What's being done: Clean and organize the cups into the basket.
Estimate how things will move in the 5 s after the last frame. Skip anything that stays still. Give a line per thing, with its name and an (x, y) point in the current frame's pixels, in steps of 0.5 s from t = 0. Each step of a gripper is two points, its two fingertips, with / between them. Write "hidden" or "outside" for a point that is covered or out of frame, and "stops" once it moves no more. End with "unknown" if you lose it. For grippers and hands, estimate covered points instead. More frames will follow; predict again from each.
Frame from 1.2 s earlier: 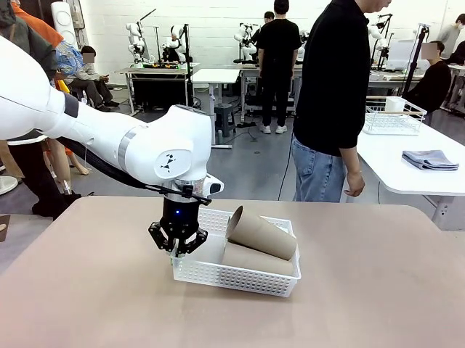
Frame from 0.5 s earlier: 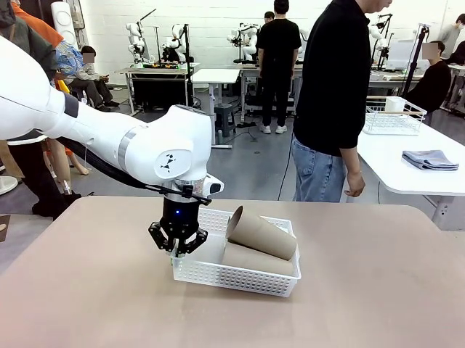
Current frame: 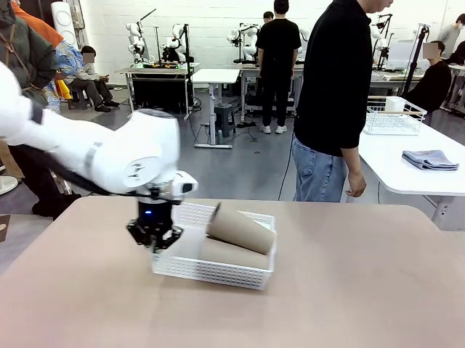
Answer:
white plastic basket: (215, 247) (166, 246) (118, 244) (122, 242) (112, 244) (84, 246) (86, 244) (92, 243) stops
beige cup: (240, 229) (192, 228) (143, 227) (147, 226) (137, 226) (109, 225) (109, 224) (115, 224) stops
beige cup: (233, 258) (182, 257) (132, 257) (135, 255) (126, 256) (100, 255) (100, 253) (104, 253) stops
robot's left gripper: (161, 260)/(159, 259) (88, 260)/(87, 259) (54, 259)/(52, 258) (58, 255)/(56, 255) (49, 259)/(47, 258) (11, 266)/(9, 266) (23, 263)/(21, 263) (43, 260)/(16, 256) (47, 261)/(14, 254) (47, 261)/(14, 254) (45, 255)/(10, 249)

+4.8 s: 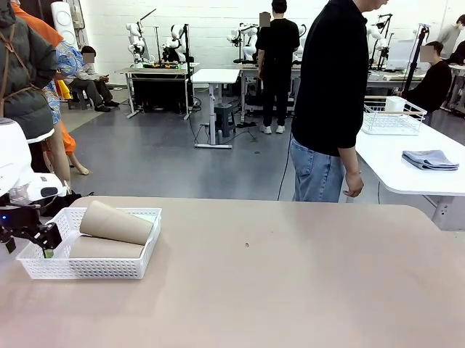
robot's left gripper: (47, 259)/(13, 252) (36, 230)/outside (18, 198)/outside (19, 198)/outside (28, 195)/outside outside outside outside outside stops

